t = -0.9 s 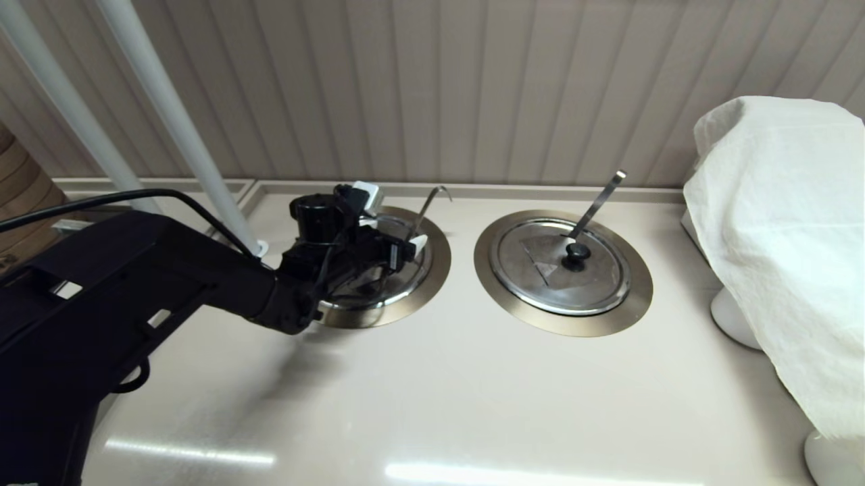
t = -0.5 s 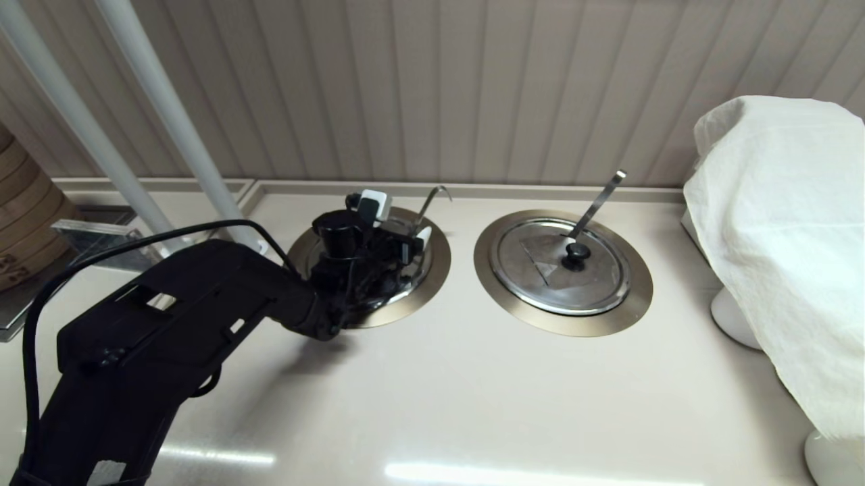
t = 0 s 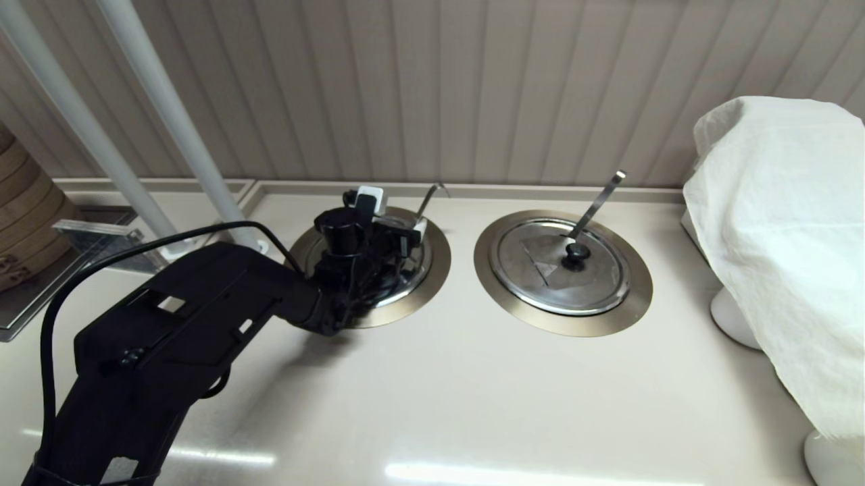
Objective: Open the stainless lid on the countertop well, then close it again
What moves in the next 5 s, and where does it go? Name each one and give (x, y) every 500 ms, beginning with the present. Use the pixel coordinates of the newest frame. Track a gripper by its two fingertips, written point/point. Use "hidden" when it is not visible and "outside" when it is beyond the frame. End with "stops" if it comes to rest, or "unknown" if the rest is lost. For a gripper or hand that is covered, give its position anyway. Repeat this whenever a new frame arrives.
steel ladle with hooked handle: (422, 211) (418, 208) (411, 202) (402, 198) (399, 197) (399, 197) (399, 197) (391, 195) (383, 193) stops
robot's left gripper: (377, 214)/(425, 221) (371, 214)/(419, 220) (365, 209)/(414, 211) (359, 205)/(408, 205) (363, 205)/(411, 204) (377, 200)/(427, 199) (364, 197)/(414, 195) (355, 197)/(404, 195) (347, 195)/(396, 192) (337, 192)/(386, 188) (352, 207)/(401, 206)

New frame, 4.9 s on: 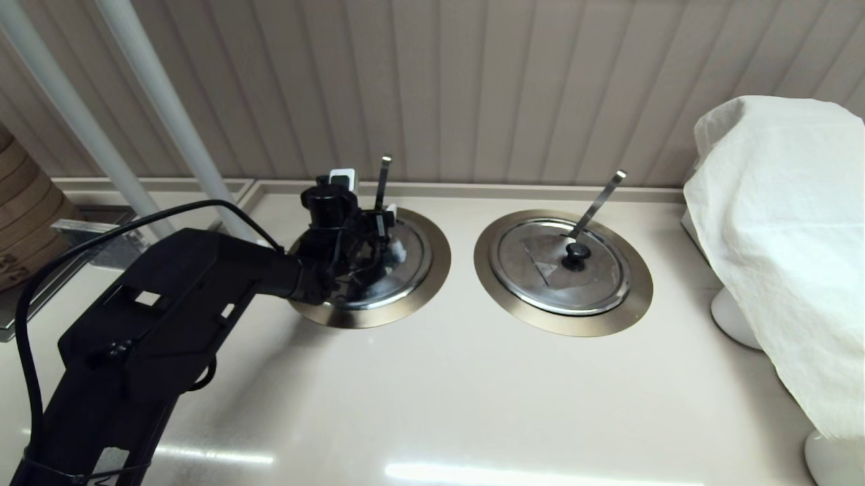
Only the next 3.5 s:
robot's left gripper: (348, 207)/(397, 205) (349, 204)/(402, 205) (274, 170)/(318, 168) (19, 255)/(23, 255) outside outside outside outside

